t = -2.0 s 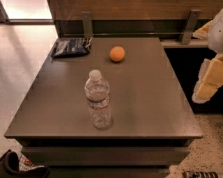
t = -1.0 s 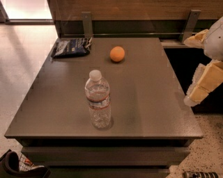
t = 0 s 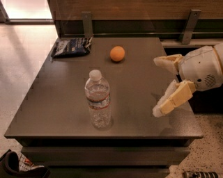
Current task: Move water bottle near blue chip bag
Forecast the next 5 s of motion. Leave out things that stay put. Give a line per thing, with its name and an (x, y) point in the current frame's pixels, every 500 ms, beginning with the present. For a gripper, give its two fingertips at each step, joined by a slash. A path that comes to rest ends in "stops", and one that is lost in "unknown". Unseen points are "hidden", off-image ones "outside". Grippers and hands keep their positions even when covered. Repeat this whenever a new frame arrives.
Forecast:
clear plastic water bottle: (99, 100) (99, 100) (99, 100) (99, 100) (99, 100) (99, 100) (98, 100) (97, 100) (97, 102) (101, 87) (110, 59)
white robot gripper with yellow fingers: (155, 113)/(155, 60) (137, 116)/(140, 63) (126, 118)/(131, 63) (114, 121)/(119, 64) (104, 124)/(106, 64) (93, 115)/(98, 71) (87, 104)/(92, 78) (86, 104)/(91, 79) (85, 105)/(90, 80) (90, 89)/(95, 66) (100, 58)/(104, 38)

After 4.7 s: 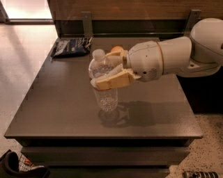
clear plastic water bottle: (103, 81) (113, 48) (115, 21) (113, 4) (112, 3) (109, 6) (107, 10) (103, 17) (102, 24) (102, 29) (102, 30)
white robot gripper with yellow fingers: (92, 83)/(97, 60) (104, 45)/(108, 27) (106, 17)/(110, 8) (105, 1)/(109, 0) (103, 0)/(107, 0) (100, 1)/(103, 0) (98, 3)/(101, 0) (94, 11)/(98, 6) (94, 18)/(97, 12) (94, 22)/(97, 17) (93, 24)/(97, 18)

